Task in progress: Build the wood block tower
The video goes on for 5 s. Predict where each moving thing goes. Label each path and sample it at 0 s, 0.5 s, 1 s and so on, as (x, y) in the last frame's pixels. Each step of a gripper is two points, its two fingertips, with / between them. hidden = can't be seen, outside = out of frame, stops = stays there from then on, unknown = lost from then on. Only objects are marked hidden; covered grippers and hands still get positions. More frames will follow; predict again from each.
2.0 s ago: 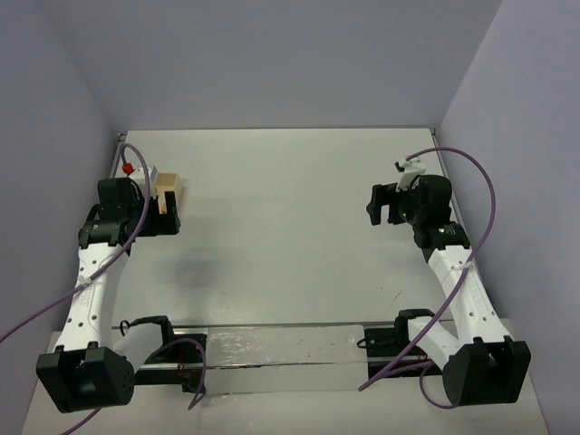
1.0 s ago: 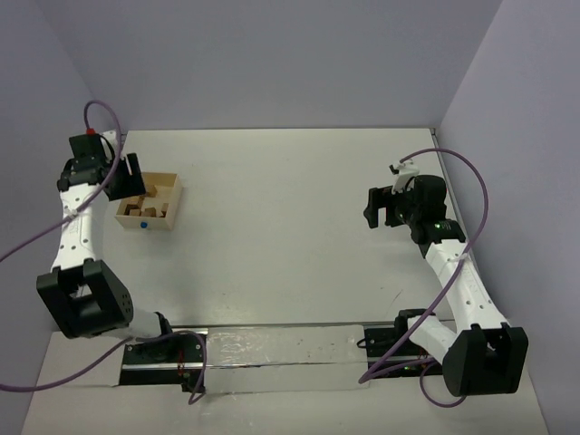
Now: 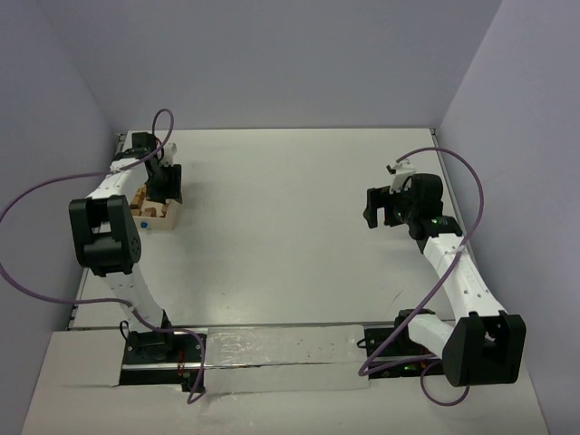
wooden box with blue knob: (150, 201) (158, 199) (167, 198) (229, 204) (274, 217) (289, 222) (293, 215) (292, 208) (294, 205) (305, 197) (281, 169)
wooden cube with window marking: (134, 213) hidden hidden hidden hidden (257, 229) hidden hidden hidden hidden (206, 217)
red-brown wedge block: hidden hidden hidden hidden hidden hidden hidden (265, 230) hidden hidden (225, 214)
plain wooden cube: (166, 208) (172, 208) (179, 204) hidden hidden hidden hidden hidden hidden (275, 213) (275, 213)
long rectangular wooden block: (138, 200) (145, 199) (153, 198) hidden hidden hidden hidden hidden (260, 209) stops
plain wooden cube: (130, 208) hidden (152, 208) hidden hidden hidden hidden hidden (256, 222) stops
plain wooden cube: (150, 213) (155, 211) (165, 208) (218, 214) hidden hidden hidden (274, 233) (262, 230) stops
left gripper: (163, 201)/(180, 201) (175, 201)/(190, 203) (188, 200)/(194, 201) (244, 210)/(251, 210) (282, 222)/(289, 221) (296, 218)/(302, 213) (298, 205)/(303, 198) (295, 194)/(299, 188) (294, 190)/(298, 183) (307, 181)/(313, 175) (297, 172)/(304, 169)
right gripper: (372, 227)/(389, 226) (372, 227)/(390, 226) (373, 227)/(390, 226) (374, 228)/(391, 226) (377, 224)/(395, 223) (378, 221)/(396, 219) (378, 222)/(396, 219) (378, 223)/(396, 220) (379, 224)/(397, 221) (380, 223)/(398, 220) (380, 219)/(398, 216)

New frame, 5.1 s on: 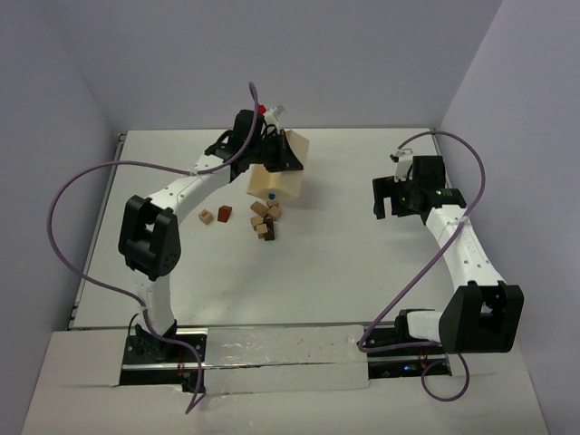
wooden box with blue knob: (278, 166) (143, 168) (139, 184) (145, 191) stops
left gripper: (295, 170)/(303, 169) (160, 164)/(167, 162) (155, 185)/(161, 186) (166, 186)/(174, 187) (172, 167)/(186, 166) (197, 160)/(215, 156) (216, 188)/(227, 188) (250, 180)/(258, 181) (258, 186)/(265, 188) (260, 187)/(267, 189) (263, 190)/(269, 192)
right gripper: (380, 218)/(398, 216) (364, 213)/(382, 208) (359, 197)/(377, 193) (356, 191)/(375, 187) (355, 193)/(373, 189) (355, 197)/(373, 193) (356, 206)/(374, 201) (356, 206)/(374, 201) (356, 206)/(374, 201) (356, 209)/(374, 203) (356, 212)/(374, 206)

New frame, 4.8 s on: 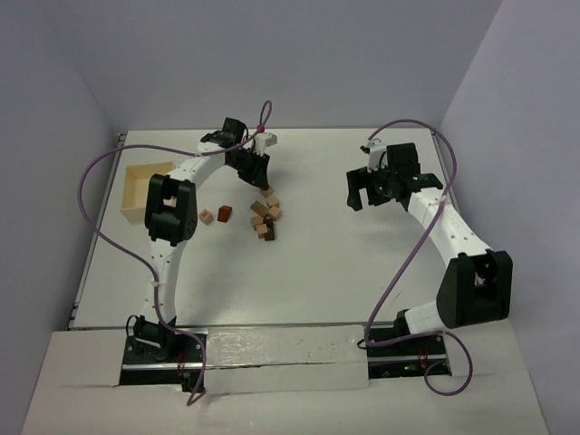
wooden cube with window marking: (267, 191) hidden hidden hidden hidden (285, 231) hidden (285, 235) stops
plain wooden cube: (273, 202) (273, 202) (276, 207) (281, 219) (286, 230) (288, 238) (289, 244) stops
plain wooden cube: (275, 213) (275, 214) (278, 219) (283, 231) (286, 243) (287, 249) (288, 254) stops
left gripper: (262, 188)/(268, 189) (263, 193)/(269, 194) (268, 201)/(273, 202) (274, 212)/(280, 213) (278, 224)/(285, 224) (281, 231)/(286, 232) (283, 236)/(288, 237) (279, 222)/(286, 223) (257, 204)/(267, 204) (234, 215)/(246, 213) (225, 220)/(237, 219)
right gripper: (356, 210)/(374, 205) (356, 213)/(374, 208) (356, 215)/(374, 209) (356, 216)/(374, 210) (356, 217)/(374, 211) (356, 217)/(374, 211) (356, 217)/(374, 212) (356, 226)/(373, 221) (344, 243)/(354, 239) (320, 240)/(326, 239) (305, 235)/(311, 235)

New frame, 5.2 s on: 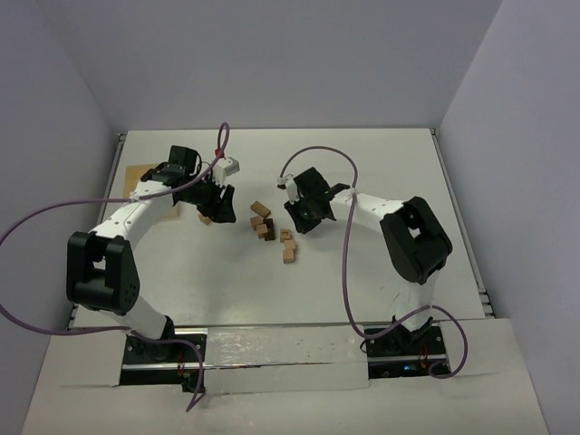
wooden cube with window marking: (285, 235) (281, 238) (273, 243) stops
left gripper: (223, 222)/(235, 221) (218, 223)/(230, 221) (215, 222)/(227, 220) (215, 222)/(228, 220) (216, 222)/(229, 220) (216, 223)/(229, 221) (216, 223)/(229, 221) (217, 223)/(231, 222) (225, 224)/(239, 224) (244, 227)/(257, 213) (257, 231)/(270, 205)
right gripper: (300, 232)/(305, 232) (292, 235)/(298, 235) (291, 234)/(297, 233) (313, 230)/(319, 230) (307, 243)/(313, 243) (300, 249)/(305, 249) (298, 250)/(303, 250) (300, 247)/(307, 246) (319, 232)/(334, 225) (335, 229)/(352, 220) (342, 234)/(359, 226)

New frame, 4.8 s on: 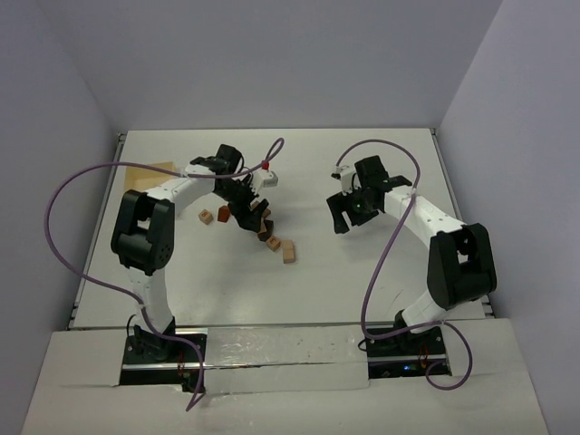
long rectangular wooden block: (260, 209) (260, 209) (260, 209) hidden hidden hidden (253, 217) (250, 230) (247, 244) (248, 249) (248, 251)
plain wooden cube: (260, 228) hidden hidden (258, 223) (263, 218) (266, 215) (266, 215) (266, 215) (266, 215) hidden hidden
left gripper: (256, 231)/(268, 205) (258, 232)/(272, 206) (258, 229)/(274, 204) (259, 223)/(276, 198) (256, 222)/(274, 196) (256, 222)/(273, 195) (259, 220)/(274, 193) (253, 234)/(268, 208) (247, 248)/(262, 225) (244, 253)/(261, 230) (245, 258)/(262, 236)

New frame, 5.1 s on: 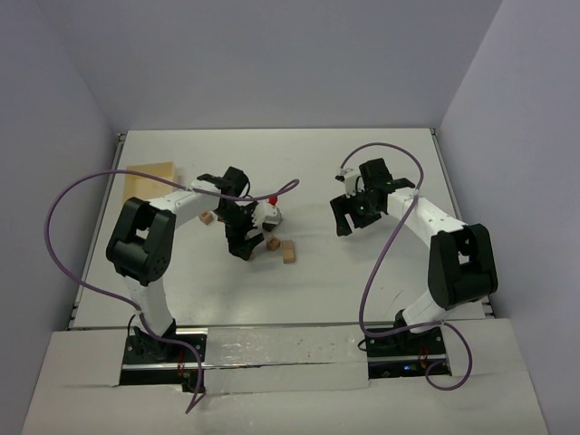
long rectangular wooden block: (248, 251) (248, 251) (248, 251) (248, 250) (249, 245) hidden hidden (288, 248) stops
left gripper: (246, 259)/(263, 237) (246, 258)/(265, 235) (246, 257)/(266, 234) (246, 256)/(266, 234) (247, 250)/(266, 228) (277, 244)/(298, 221) (284, 251)/(308, 229) (287, 255)/(313, 234) stops

